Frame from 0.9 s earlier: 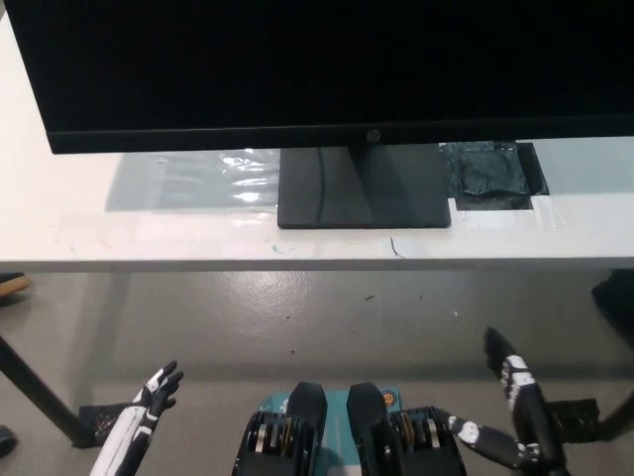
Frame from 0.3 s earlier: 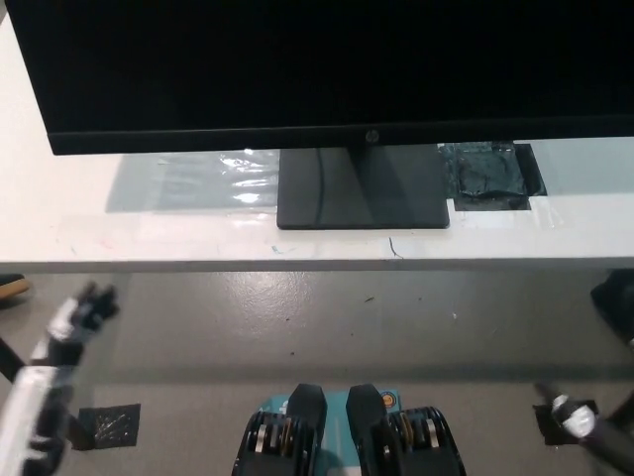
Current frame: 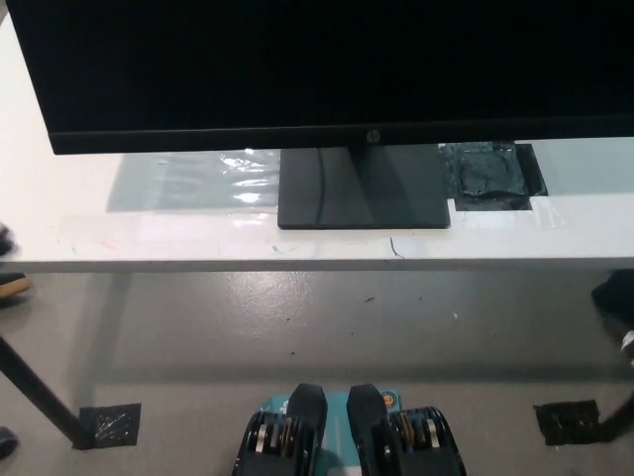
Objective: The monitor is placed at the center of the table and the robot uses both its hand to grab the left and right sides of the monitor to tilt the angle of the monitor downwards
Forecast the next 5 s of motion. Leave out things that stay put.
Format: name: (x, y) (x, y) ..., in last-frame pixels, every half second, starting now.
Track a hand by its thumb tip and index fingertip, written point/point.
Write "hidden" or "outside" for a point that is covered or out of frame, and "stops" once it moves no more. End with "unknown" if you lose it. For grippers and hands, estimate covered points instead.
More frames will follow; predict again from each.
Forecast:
black HP monitor: (352, 79) (352, 79) (352, 79) (352, 79) (353, 78) (354, 78) (359, 75) (361, 69) (351, 62) (346, 57) (340, 54)
left robot hand: (0, 322)/(4, 228) outside outside (0, 84)/(3, 22) (0, 79)/(8, 26) (6, 75)/(12, 27) (38, 66)/(32, 28) (67, 47)/(49, 17) (74, 27)/(46, 8) (88, 42)/(55, 27) (117, 84)/(69, 50)
right robot hand: (616, 325)/(632, 258) outside outside outside outside (629, 103)/(632, 56) (630, 105)/(632, 60) (624, 109)/(632, 65) (601, 102)/(632, 69) (589, 96)/(632, 69) (580, 95)/(619, 66)

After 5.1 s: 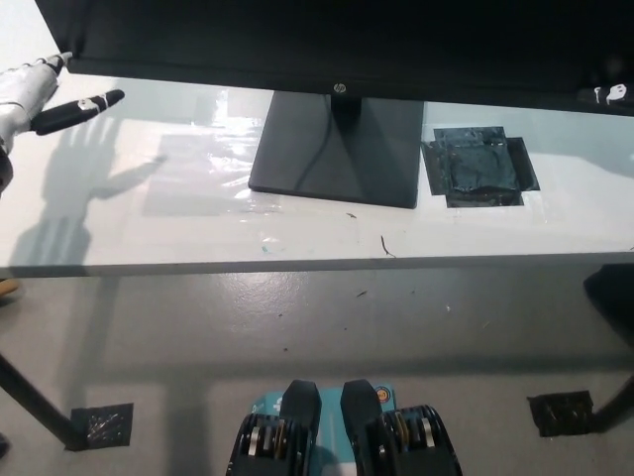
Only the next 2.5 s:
left robot hand: (123, 93)/(72, 55) (129, 102)/(79, 57) (164, 186)/(134, 137) (149, 306)/(142, 250) (125, 404)/(142, 325) (191, 412)/(217, 344)
right robot hand: (578, 95)/(616, 65) (585, 86)/(623, 58) (584, 135)/(631, 102) (582, 270)/(632, 203) (592, 352)/(632, 263) (465, 389)/(486, 301)

